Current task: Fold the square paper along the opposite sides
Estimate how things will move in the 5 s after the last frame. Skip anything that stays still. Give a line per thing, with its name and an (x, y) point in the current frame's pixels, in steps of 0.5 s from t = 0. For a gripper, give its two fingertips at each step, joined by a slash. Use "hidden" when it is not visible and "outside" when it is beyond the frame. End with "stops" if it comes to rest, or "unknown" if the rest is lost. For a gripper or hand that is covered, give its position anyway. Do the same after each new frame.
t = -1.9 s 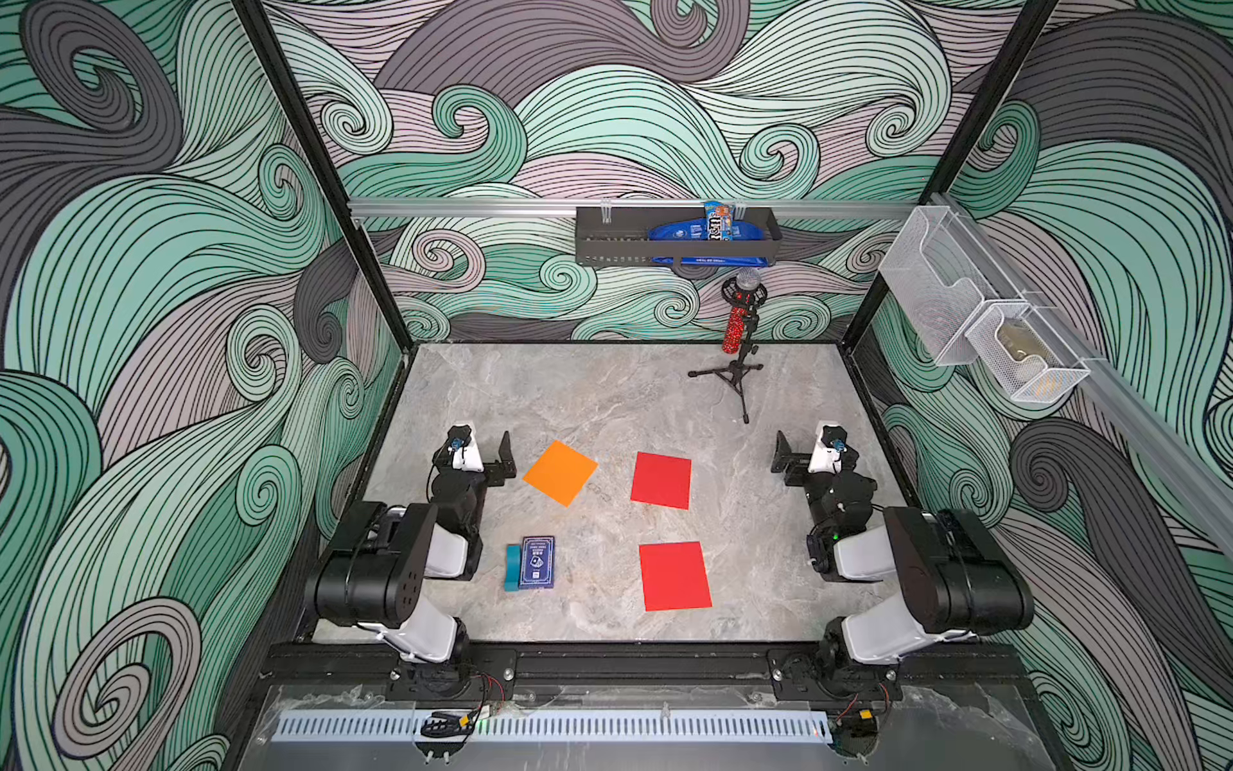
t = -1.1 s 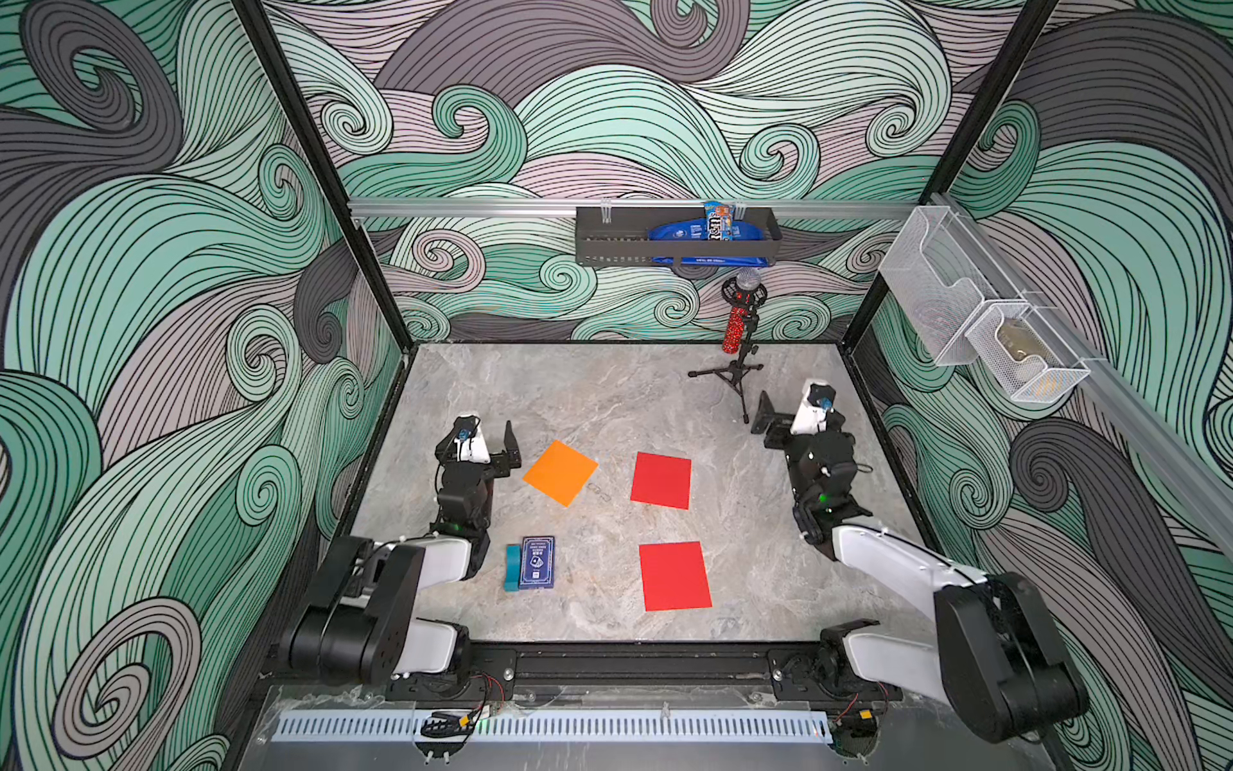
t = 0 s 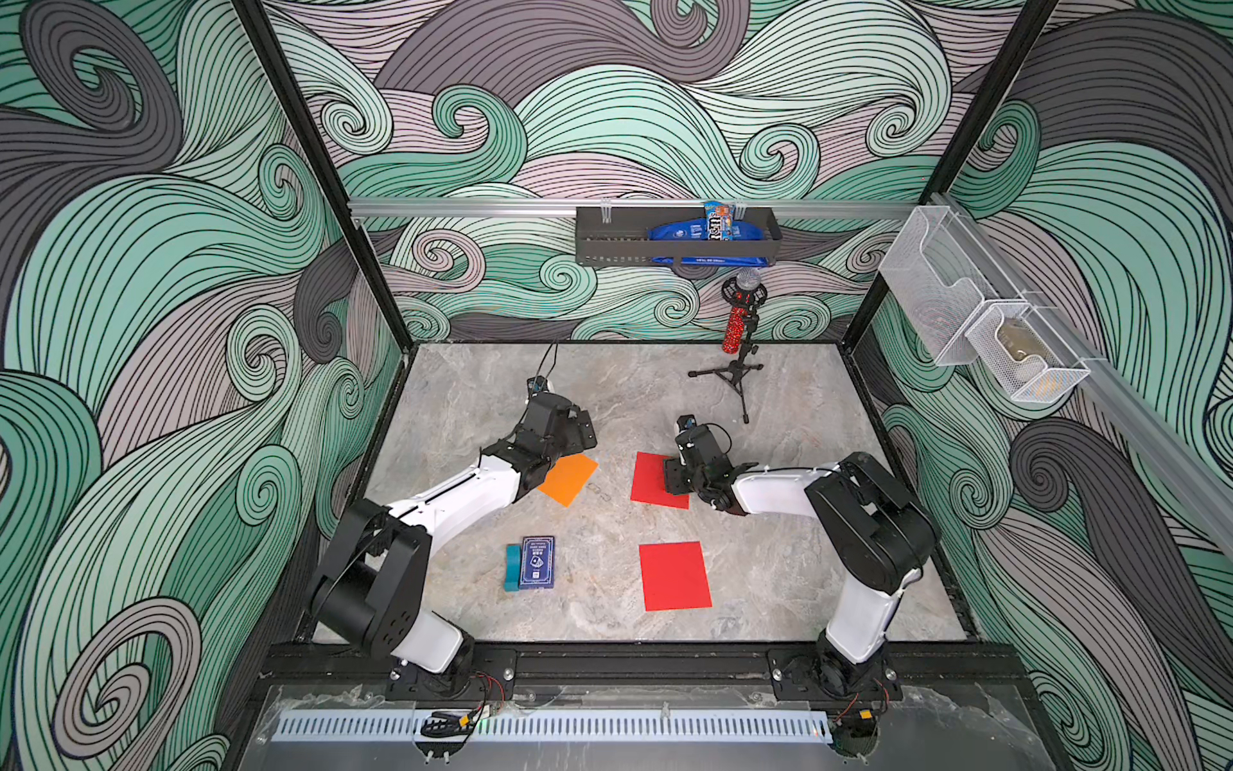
red square paper: (661, 480) (653, 480) (653, 480) (655, 480) (653, 480) (649, 480) (643, 476) (638, 475) (637, 452) stops
robot's left gripper: (544, 431)/(588, 420) (560, 439)/(602, 430) (589, 452)/(620, 448) (607, 476)/(638, 473) (614, 477)/(646, 473) (625, 473)/(656, 469) (628, 474)/(651, 471) (626, 479)/(639, 478) (629, 446)/(640, 445) stops
robot's right gripper: (665, 468)/(691, 464) (654, 467)/(679, 455) (660, 445)/(684, 436) (674, 470)/(697, 466) (673, 481)/(692, 478) (662, 488)/(679, 484) (648, 490)/(665, 486) (654, 470)/(672, 465) (665, 457)/(681, 452) (656, 464)/(663, 462) (653, 462)/(653, 461)

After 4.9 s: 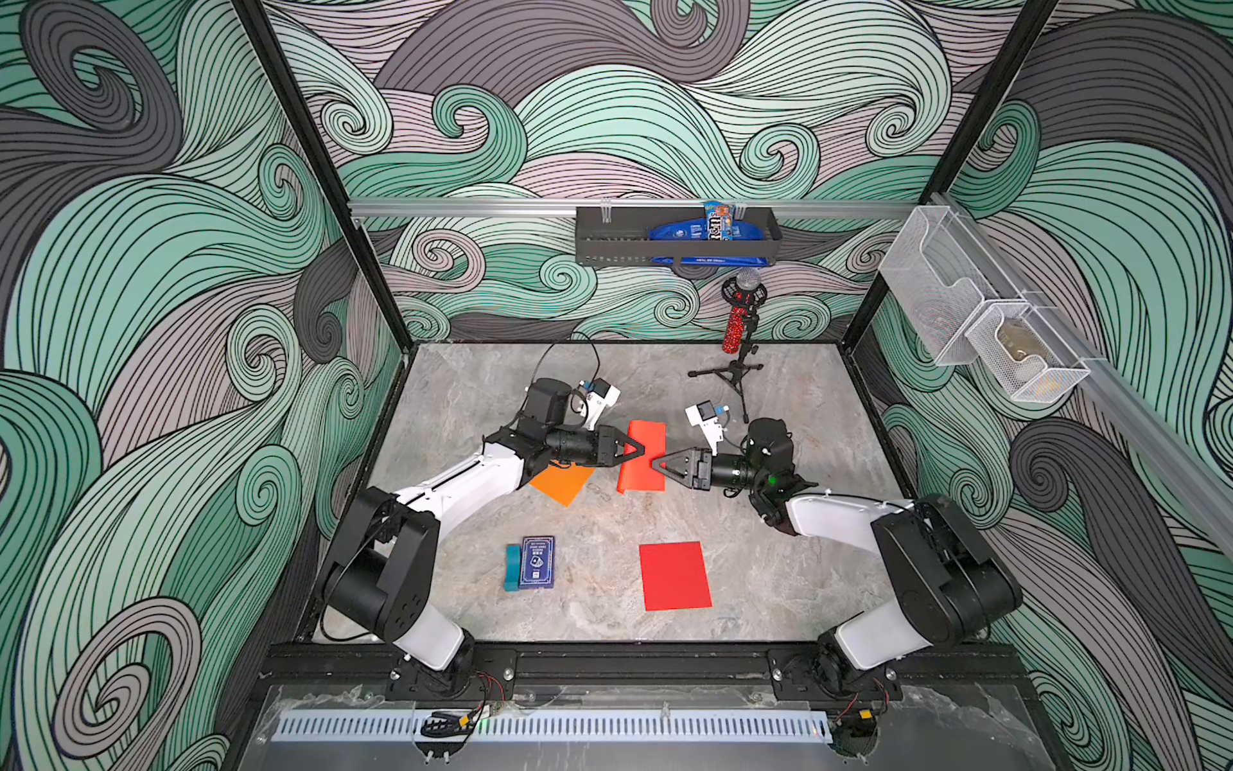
robot's left gripper: (636, 451)/(643, 450) (616, 437)/(635, 435) (616, 441)/(631, 437) (618, 437)/(631, 434) (617, 441)/(628, 437) (620, 437)/(623, 437) (620, 439)/(621, 439) (620, 437)/(621, 437) stops
robot's right gripper: (652, 463)/(654, 462) (661, 453)/(661, 453) (662, 447)/(662, 447) (661, 451)/(661, 451) (654, 458)/(654, 458) (660, 455)/(660, 455) (659, 454)/(660, 454) (655, 440)/(661, 438) stops

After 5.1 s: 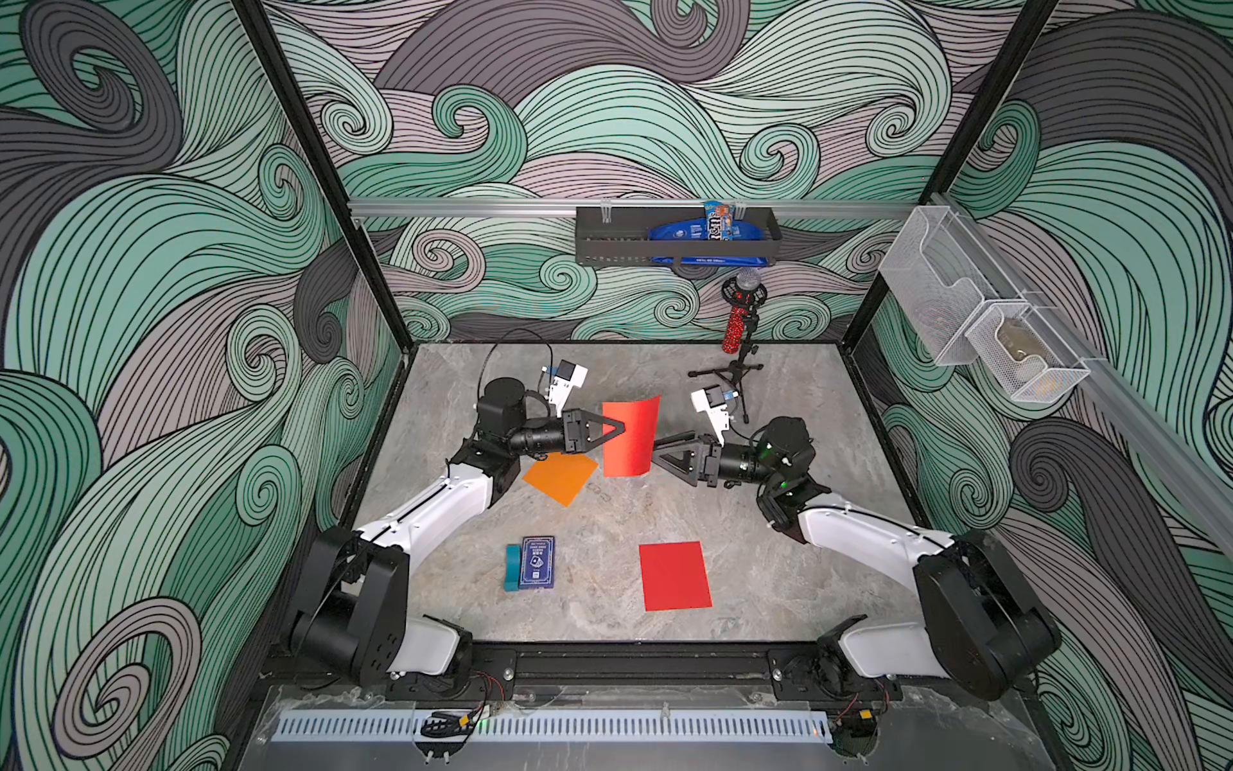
robot's left gripper: (622, 428)/(622, 428) (622, 428)/(622, 428) (622, 428)/(622, 428) (622, 427)/(622, 427) (621, 429)/(622, 429) (621, 428)/(621, 428) (621, 430)/(621, 430) (621, 430)/(621, 430) (607, 426)/(613, 424) (595, 433)/(607, 438) (610, 438)/(613, 440)
robot's right gripper: (650, 454)/(649, 446) (632, 460)/(631, 452) (622, 461)/(621, 456) (618, 464)/(616, 460) stops

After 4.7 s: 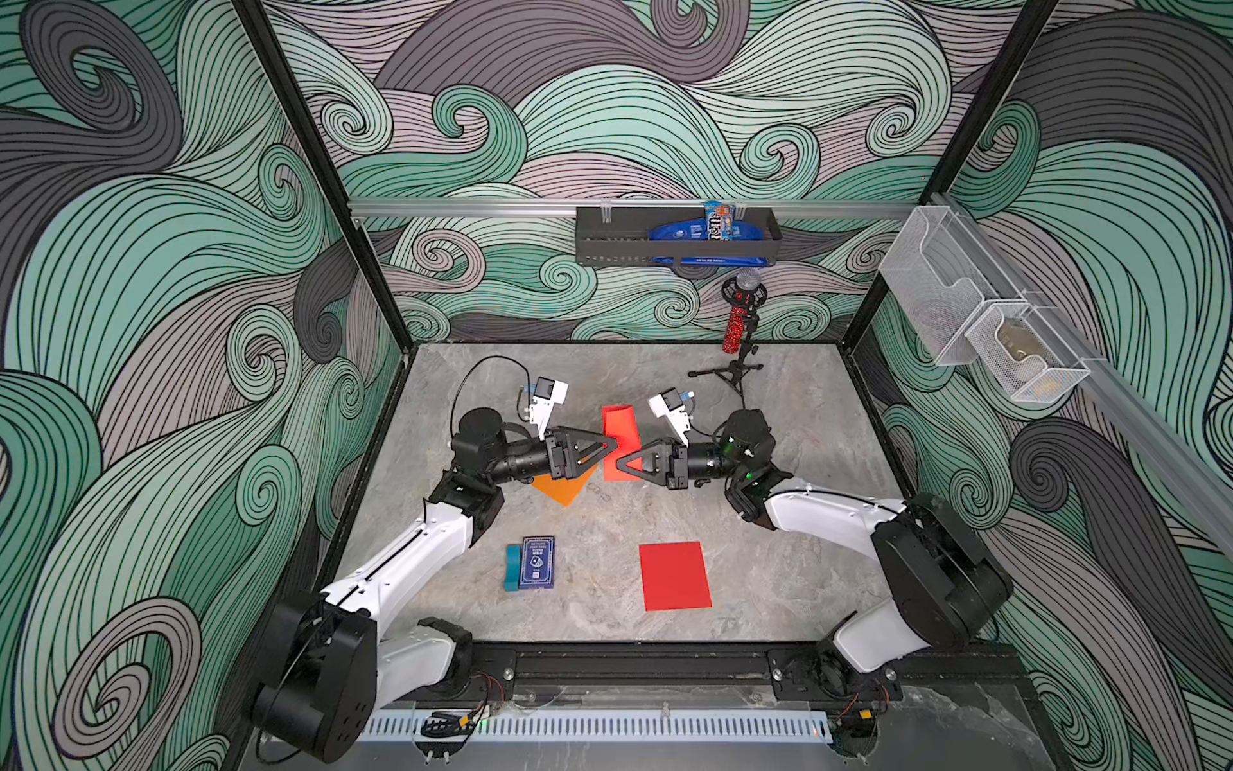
red square paper: (622, 443) (626, 439) (630, 434) (634, 490) stops
robot's left gripper: (605, 438)/(614, 443) (613, 440)/(613, 440) (624, 429)/(625, 429) (631, 482)/(632, 482) stops
robot's right gripper: (616, 464)/(616, 464) (616, 465)/(615, 465) (651, 458)/(660, 441) (659, 478)/(668, 468) (636, 478)/(639, 475) (638, 474)/(639, 473) (649, 465)/(651, 465) (639, 477)/(645, 474) (634, 490)/(638, 486) (635, 491)/(639, 488) (636, 507)/(640, 503)

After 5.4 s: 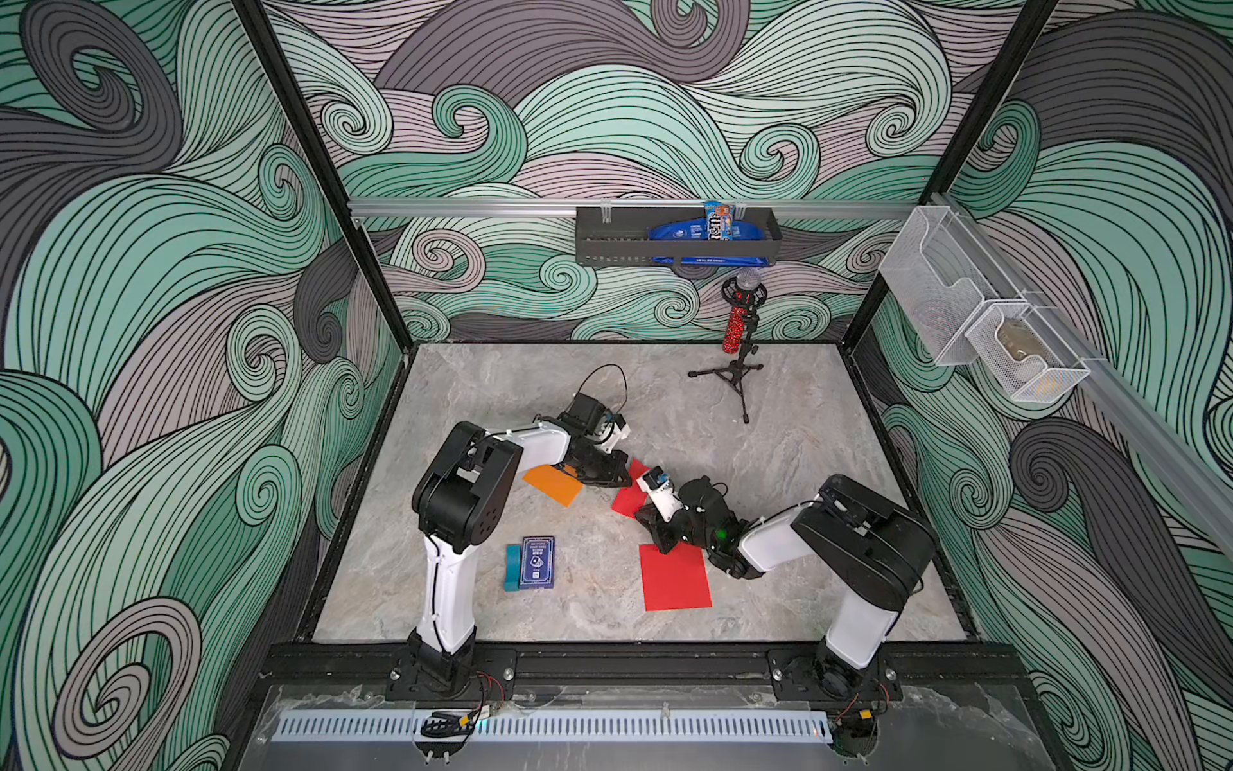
robot's right gripper: (636, 516)/(640, 512) (636, 509)/(639, 505) (627, 509)/(629, 506) (635, 520)/(638, 517) (640, 476)/(642, 474) (633, 472)/(635, 471) (649, 470)/(651, 469) (642, 479)/(645, 477) (637, 489)/(640, 487) (639, 491)/(641, 489) (631, 501)/(633, 499)

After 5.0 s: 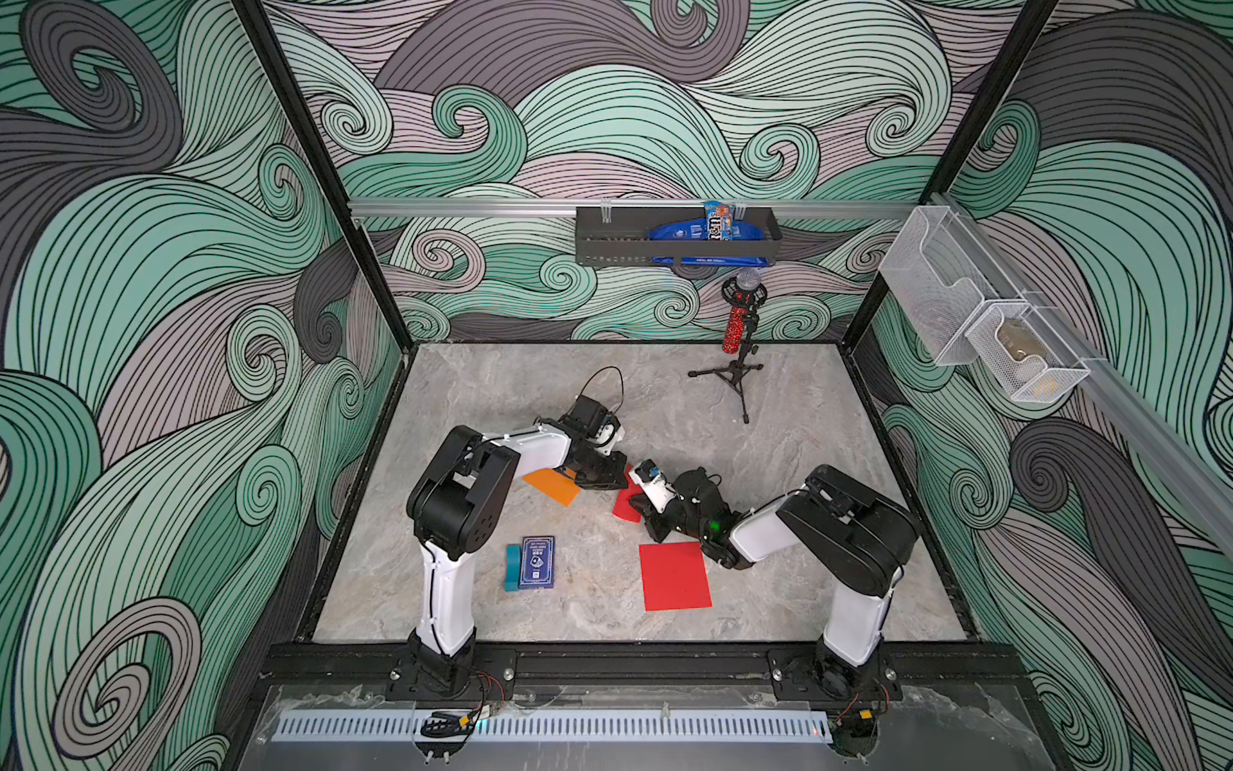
robot's right gripper: (631, 501)/(633, 499) (634, 511)/(636, 508) (640, 526)/(642, 523) (635, 511)/(637, 509) (638, 501)/(640, 499) (639, 514)/(640, 512) (645, 527)/(647, 524) (637, 476)/(638, 475) (643, 471)/(644, 471) (646, 466)/(647, 466) (653, 473)/(657, 470)

